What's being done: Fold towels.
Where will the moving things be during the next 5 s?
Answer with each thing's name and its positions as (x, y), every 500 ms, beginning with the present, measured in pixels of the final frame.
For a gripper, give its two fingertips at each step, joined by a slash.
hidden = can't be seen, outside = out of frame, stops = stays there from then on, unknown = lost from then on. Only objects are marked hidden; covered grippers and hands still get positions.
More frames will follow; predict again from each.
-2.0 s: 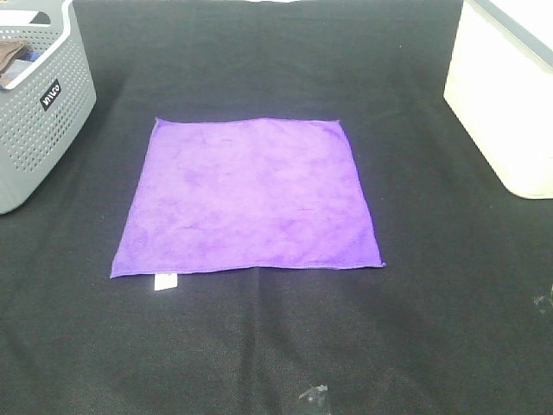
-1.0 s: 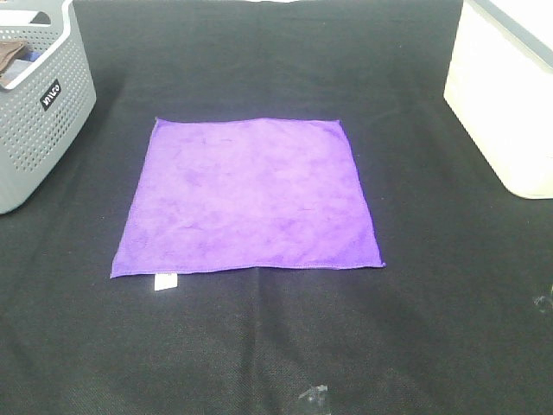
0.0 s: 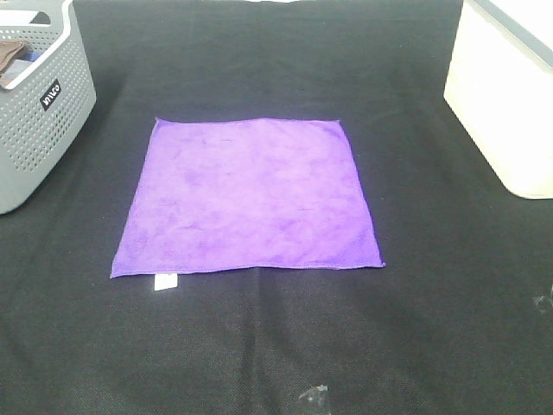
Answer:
left gripper: outside outside outside outside outside (40, 196)/(2, 211) (89, 218)/(18, 233) (127, 228)/(65, 241) (144, 233)/(86, 245) (147, 236)/(89, 245) (198, 245)/(143, 246)
right gripper: outside outside outside outside outside (422, 171)/(495, 180) (377, 188)/(443, 212) (362, 213)/(422, 240) (351, 220)/(405, 250) (343, 219)/(395, 247) (308, 225)/(353, 239)

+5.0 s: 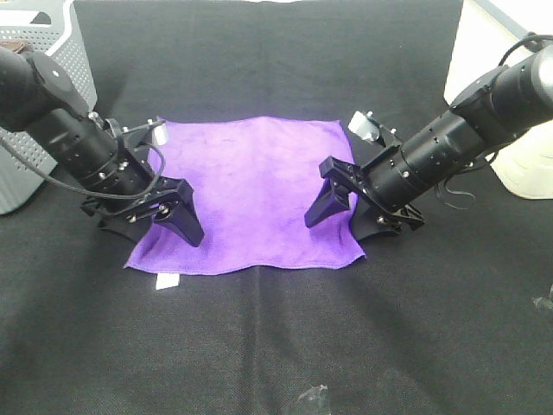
purple towel: (250, 197) (255, 196) (249, 187) (244, 178) (239, 169) (243, 168) (247, 166) stops
left gripper: (198, 245)/(143, 246) (186, 256)/(175, 254) (168, 224)/(162, 222) (151, 189)/(145, 187) (138, 158)/(133, 157) (156, 155)/(151, 154) (174, 152)/(168, 152) (178, 147)/(163, 149) (166, 140)/(130, 145) (166, 139)/(120, 147) (178, 146)/(136, 157)
right gripper: (308, 225)/(353, 239) (332, 247)/(340, 246) (330, 213)/(336, 212) (327, 175)/(333, 174) (324, 143)/(330, 142) (325, 143)/(331, 142) (326, 143)/(332, 142) (327, 141)/(343, 142) (328, 139)/(365, 142) (328, 137)/(377, 142) (328, 136)/(377, 141)

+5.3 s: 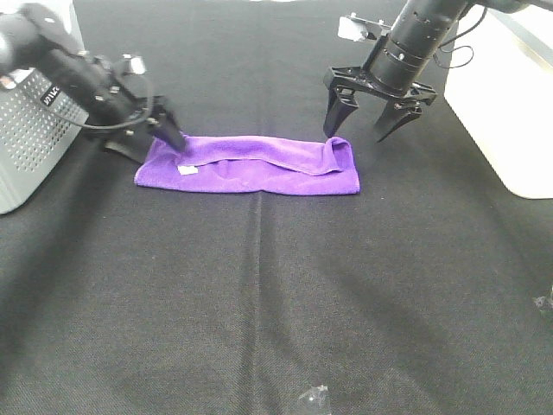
purple towel: (249, 165) (254, 165) (221, 160) (214, 155) (233, 160) (251, 162) (256, 160) stops
left gripper: (184, 150)/(144, 162) (204, 162)/(193, 162) (159, 148)/(152, 147) (159, 128)/(154, 128) (208, 139)/(203, 140) (273, 143)/(266, 145) (324, 117)/(290, 134) (312, 93)/(272, 111) outside outside outside
right gripper: (328, 136)/(378, 140) (328, 136)/(378, 140) (328, 135)/(378, 139) (334, 112)/(383, 116) (341, 73)/(393, 78) (343, 46)/(397, 52) (347, 16)/(403, 23) outside outside (250, 85)/(271, 99) (237, 128)/(258, 139)

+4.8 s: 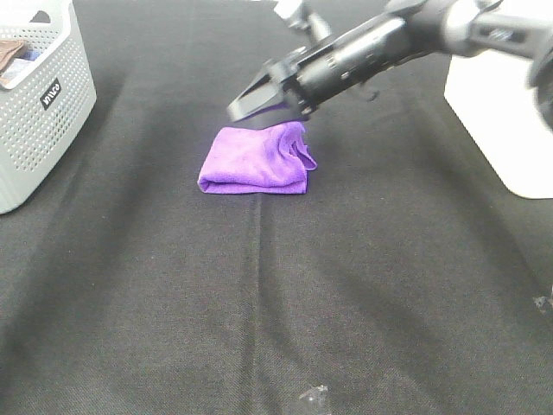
right gripper: (231, 112)/(249, 125) (245, 149)/(271, 157) (258, 145)/(285, 151) (270, 138)/(295, 145) (275, 95)/(299, 98) outside outside outside outside outside outside

